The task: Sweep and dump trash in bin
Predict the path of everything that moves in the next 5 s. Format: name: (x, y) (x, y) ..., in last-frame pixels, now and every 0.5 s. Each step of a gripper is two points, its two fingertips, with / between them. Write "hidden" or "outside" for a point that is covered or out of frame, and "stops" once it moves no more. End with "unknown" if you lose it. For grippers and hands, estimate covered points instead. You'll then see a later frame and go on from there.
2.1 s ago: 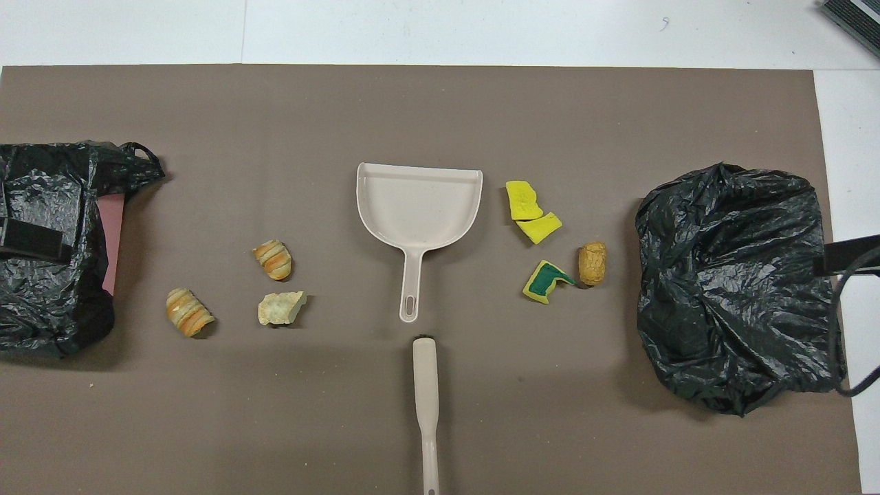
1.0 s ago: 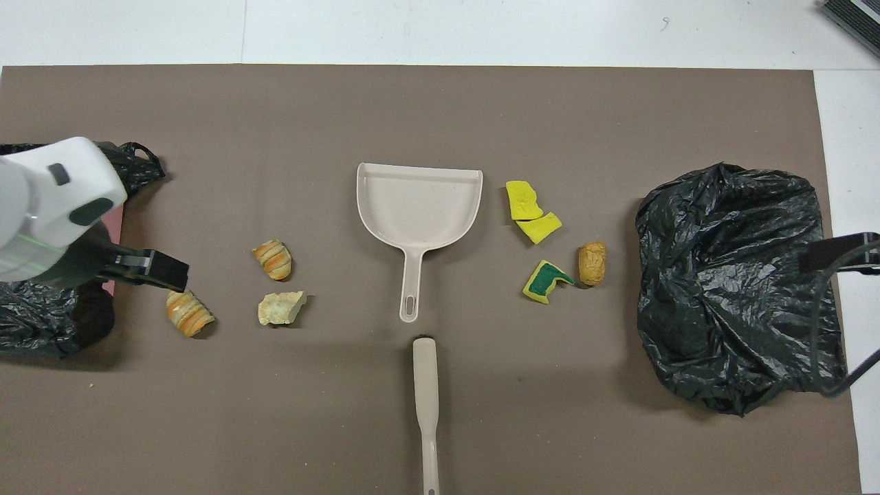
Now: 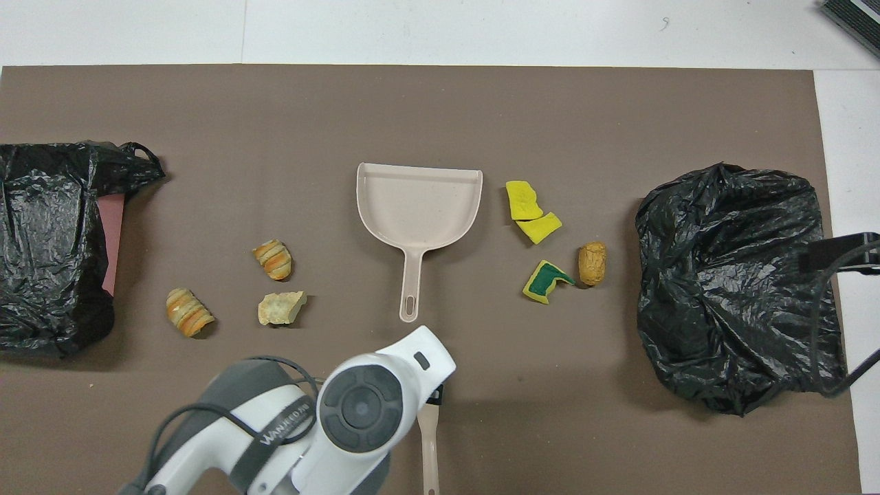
beige hand brush: (428, 418) (428, 418) (424, 418) (396, 412) (321, 377) (246, 328) (182, 317) (143, 336) (200, 345) (236, 337) (232, 322)
large striped croissant: (190, 312) (190, 312) (190, 312) (190, 312) (190, 312) hidden hidden (194, 313) (238, 317) (276, 320) (276, 320)
pale pastry piece: (282, 308) (282, 308) (282, 308) (282, 308) (282, 308) (282, 308) (282, 308) (282, 308) (292, 305) (307, 301) (307, 301)
left gripper: (439, 391)/(430, 404) (440, 439)/(410, 439) (433, 456)/(416, 456) (402, 448)/(389, 449) (335, 405)/(321, 409) (263, 349)/(251, 356) (198, 340)/(184, 345) (154, 354)/(141, 357) (204, 369)/(191, 368) (239, 362)/(225, 360) (235, 349)/(221, 347)
right gripper: (800, 253)/(802, 269) (800, 253)/(802, 269) (799, 253)/(800, 270) (788, 255)/(790, 272) (758, 249)/(759, 266) (689, 222)/(691, 238) (526, 233)/(528, 250) (422, 260)/(430, 273) (406, 283)/(424, 283) (419, 279)/(433, 279) (440, 286)/(452, 282)

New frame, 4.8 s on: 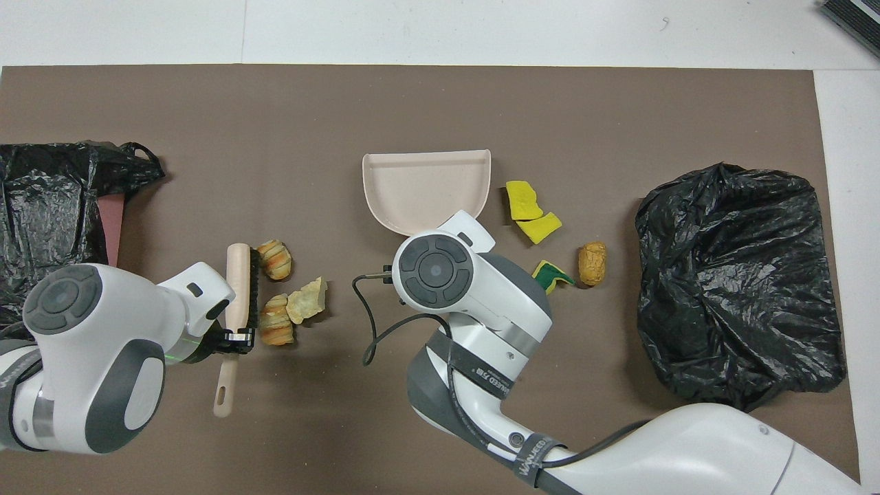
beige dustpan: (429, 217) (425, 265) (407, 311) (396, 322) (405, 326) (409, 325) (415, 310) (489, 284) (615, 250) (770, 292) (866, 322)
beige hand brush: (234, 330) (229, 311) (244, 316) (272, 328) (327, 355) (345, 351) (297, 332) (299, 347) (342, 386) (366, 404) (381, 415)
small striped croissant: (272, 258) (272, 258) (280, 262) (303, 276) (359, 304) (383, 302) (396, 288) (468, 262) (590, 227) (736, 267) (805, 314)
large striped croissant: (276, 320) (276, 320) (277, 320) (300, 331) (360, 355) (385, 358) (389, 343) (456, 320) (569, 283) (719, 326) (786, 351)
pale pastry piece: (307, 301) (307, 301) (307, 301) (327, 300) (386, 330) (403, 335) (414, 325) (484, 305) (608, 275) (758, 314) (817, 321)
left gripper: (236, 356)/(223, 355) (233, 337)/(219, 336) (249, 341)/(236, 340) (276, 353)/(262, 352) (332, 380)/(318, 379) (348, 377)/(334, 376) (303, 358)/(289, 358) (307, 373)/(294, 373) (353, 414)/(340, 415) (381, 423)/(360, 426) (374, 368)/(360, 377)
right gripper: (426, 274)/(440, 274) (462, 304)/(471, 295) (470, 334)/(473, 322) (468, 343)/(471, 331) (474, 347)/(477, 335) (476, 347)/(479, 335) (490, 336)/(493, 324) (575, 324)/(579, 312) (718, 313)/(725, 301) outside outside

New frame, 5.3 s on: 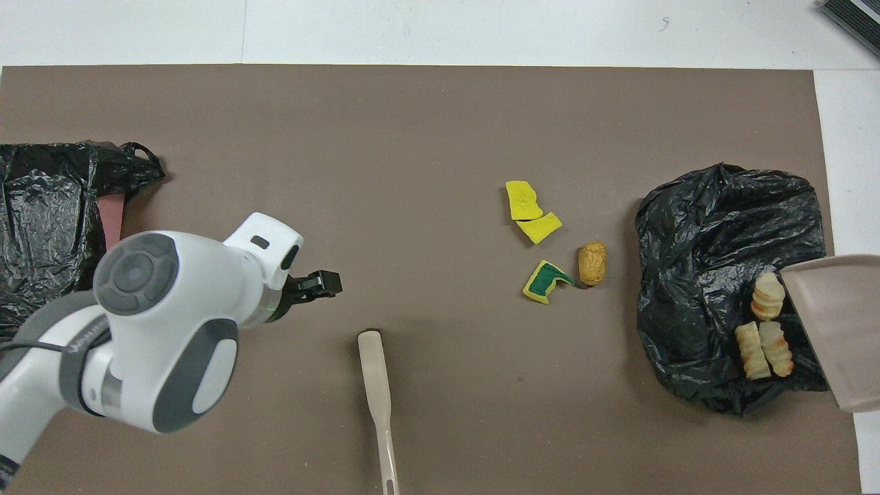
beige dustpan: (869, 330) (876, 331) (811, 295) (638, 232) (505, 217) (438, 212) (384, 216) stops
pale pastry piece: (767, 296) (739, 284) stops
left gripper: (338, 274)/(341, 292) (270, 233)/(270, 256) (196, 237)/(194, 260) (118, 243)/(115, 264) (114, 235)/(111, 255) stops
right gripper: outside outside outside (690, 314)/(703, 306) (505, 287)/(519, 286) (433, 276)/(446, 276) (365, 288)/(383, 289) (332, 338)/(357, 341) (348, 415)/(374, 415) (375, 455)/(397, 452) (379, 455)/(394, 452)

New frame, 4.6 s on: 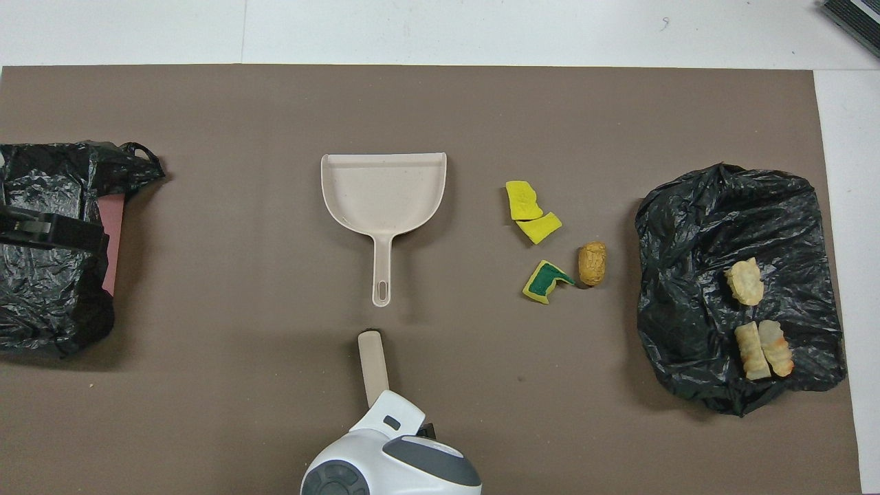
beige dustpan: (384, 216) (384, 216) (384, 216) (384, 216) (384, 216) (384, 216) (386, 216) (391, 216) (369, 211) (351, 221) (363, 254)
beige hand brush: (381, 415) (381, 415) (387, 414) (439, 401) (528, 360) (623, 300) (610, 290) (603, 274) (604, 287) (584, 302) (576, 313)
green and yellow sponge piece: (546, 282) (546, 282) (546, 282) (546, 282) (546, 282) (546, 282) (545, 282) (542, 282) (542, 282) (533, 288) (521, 297)
brown bread nugget: (593, 263) (593, 263) (593, 263) (593, 263) (593, 263) (594, 263) (586, 259) (559, 250) (564, 250) (550, 253) (535, 255)
left gripper: (109, 231)/(106, 252) (109, 231)/(106, 252) (151, 231)/(148, 253) (216, 231)/(213, 251) (307, 238)/(296, 251) (395, 257)/(371, 259) (393, 271)/(374, 271) (392, 274)/(379, 274) (333, 279)/(322, 273) (275, 283)/(267, 272) (281, 292)/(276, 280)
right gripper: (377, 455)/(396, 452) (379, 455)/(393, 452) (385, 451)/(399, 448) (436, 434)/(450, 431) (525, 386)/(539, 383) (619, 318)/(633, 315) (607, 307)/(621, 304) (599, 289)/(612, 286) (601, 300)/(615, 298) (580, 317)/(594, 314) (572, 329)/(586, 327)

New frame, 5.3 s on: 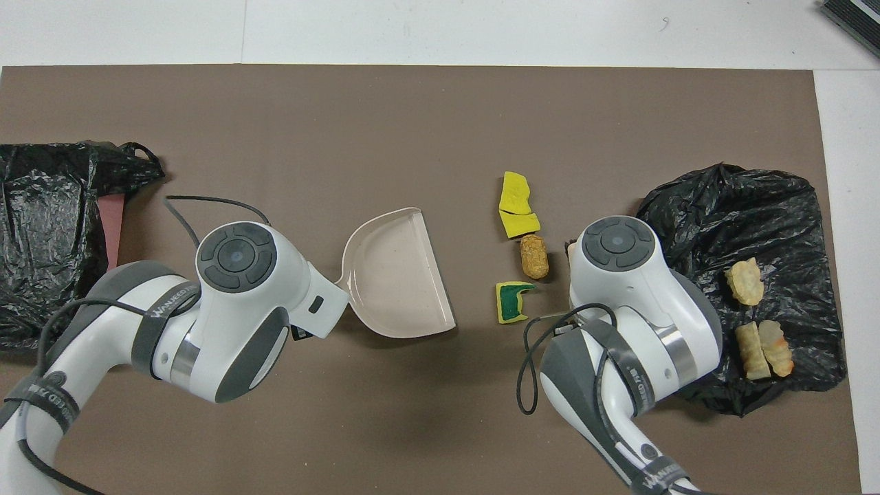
beige dustpan: (380, 278) (381, 279) (382, 279) (386, 284) (386, 285) (386, 285) (387, 283) (392, 279) (389, 274) (366, 259) (315, 233)
beige hand brush: (583, 322) (538, 346) (523, 348) (530, 311) (562, 273) (559, 242) (526, 271) (466, 304) (463, 344) (477, 386) hidden
yellow sponge piece: (516, 193) (516, 191) (516, 191) (516, 191) (515, 192) (511, 193) (472, 209) (408, 242) (406, 237) (388, 222) (342, 197)
small yellow sponge piece: (520, 223) (520, 221) (520, 221) (520, 221) hidden hidden hidden (411, 271) (407, 268) (387, 254) (339, 229)
green and yellow sponge piece: (516, 301) (497, 309) (486, 315) (406, 303) (386, 300) (386, 300) (387, 298) (389, 298) (381, 280) (358, 265) (307, 240)
brown bread nugget: (533, 256) (506, 252) (505, 250) (501, 256) hidden hidden hidden (427, 295) (408, 303) (382, 289) (330, 267)
left gripper: (303, 301)/(300, 289) (304, 302)/(301, 290) (305, 302)/(302, 290) (310, 307)/(307, 295) (311, 308)/(308, 296) (311, 308)/(308, 296) (311, 308)/(308, 296) (320, 307)/(316, 294) (317, 302)/(313, 290) (287, 285)/(283, 273) (229, 256)/(226, 243)
right gripper: (579, 340)/(593, 337) (536, 364)/(549, 361) (520, 367)/(534, 364) (525, 328)/(539, 327) (559, 289)/(573, 285) (562, 264)/(576, 259) (526, 291)/(540, 286) (468, 326)/(482, 322) (458, 362)/(472, 359) (458, 408)/(471, 407) (435, 423)/(448, 422)

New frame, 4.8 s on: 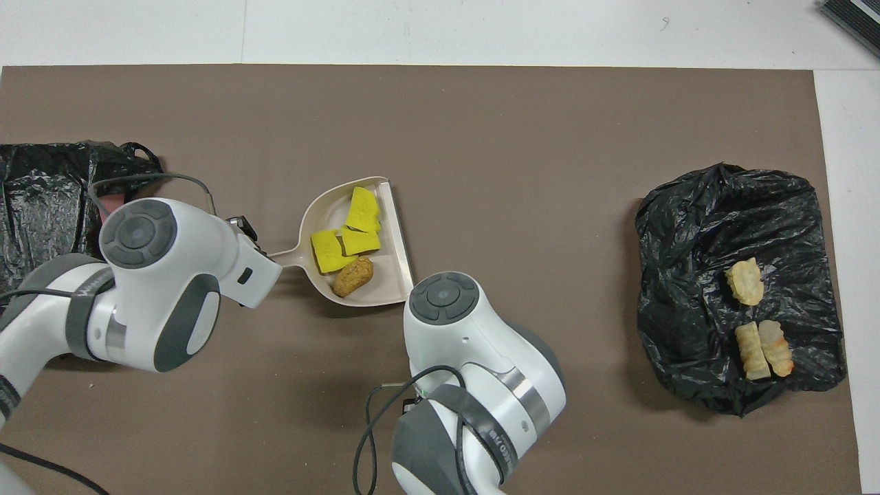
beige dustpan: (338, 245) (280, 216) (194, 215) (99, 222) (19, 242) (1, 245) hidden hidden (6, 206) (74, 197) (218, 193)
yellow sponge piece: (363, 209) (310, 178) (234, 175) (141, 181) (27, 198) hidden (16, 195) (14, 206) hidden hidden (14, 210)
small yellow sponge piece: (360, 241) (306, 212) (228, 210) (136, 219) (25, 227) hidden (21, 232) (17, 238) hidden hidden hidden
green and yellow sponge piece: (330, 252) (272, 222) (191, 217) (97, 226) hidden hidden (5, 254) (2, 265) hidden (1, 269) hidden
brown bread nugget: (353, 276) (294, 252) (212, 252) (119, 261) hidden hidden (41, 286) (41, 286) (41, 286) (41, 286) hidden
left gripper: (256, 268)/(253, 256) (188, 237)/(185, 223) (78, 227)/(78, 213) outside outside outside outside outside outside (48, 256)/(37, 243) (155, 265)/(143, 254)
right gripper: (437, 412)/(451, 411) (431, 440)/(444, 438) (432, 440)/(445, 440) (429, 440)/(449, 440) (422, 403)/(446, 403) (423, 366)/(448, 366) (552, 202)/(555, 221) (641, 170)/(643, 190) (739, 180)/(741, 199) (790, 213)/(792, 231) (790, 231)/(791, 251)

